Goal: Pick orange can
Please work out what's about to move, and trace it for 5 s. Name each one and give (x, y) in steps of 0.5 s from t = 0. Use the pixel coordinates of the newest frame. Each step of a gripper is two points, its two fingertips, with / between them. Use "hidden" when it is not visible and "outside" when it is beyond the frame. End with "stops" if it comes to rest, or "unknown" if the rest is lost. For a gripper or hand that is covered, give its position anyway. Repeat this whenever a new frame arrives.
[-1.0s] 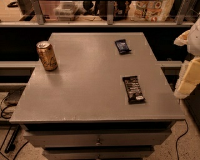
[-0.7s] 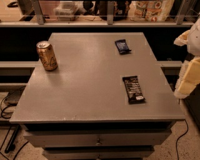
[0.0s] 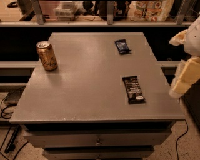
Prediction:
robot gripper: (173, 94)/(171, 42) (147, 90)/(147, 40) (128, 86)/(132, 36) (123, 85)/(129, 35) (98, 79)/(109, 34) (72, 74)/(87, 32) (52, 71)/(70, 32) (43, 68)/(62, 31) (43, 67)/(62, 31) (44, 67)/(62, 34) (41, 66)/(57, 37)

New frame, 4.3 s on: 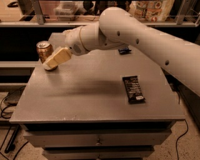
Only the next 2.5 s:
orange can: (47, 56) (47, 56) (47, 56) (47, 56) (47, 51) (46, 47)
robot gripper: (45, 67)/(64, 33) (42, 66)/(59, 36) (39, 66)/(53, 39) (37, 64)/(48, 42) (36, 55)/(46, 39) (36, 48)/(46, 35)

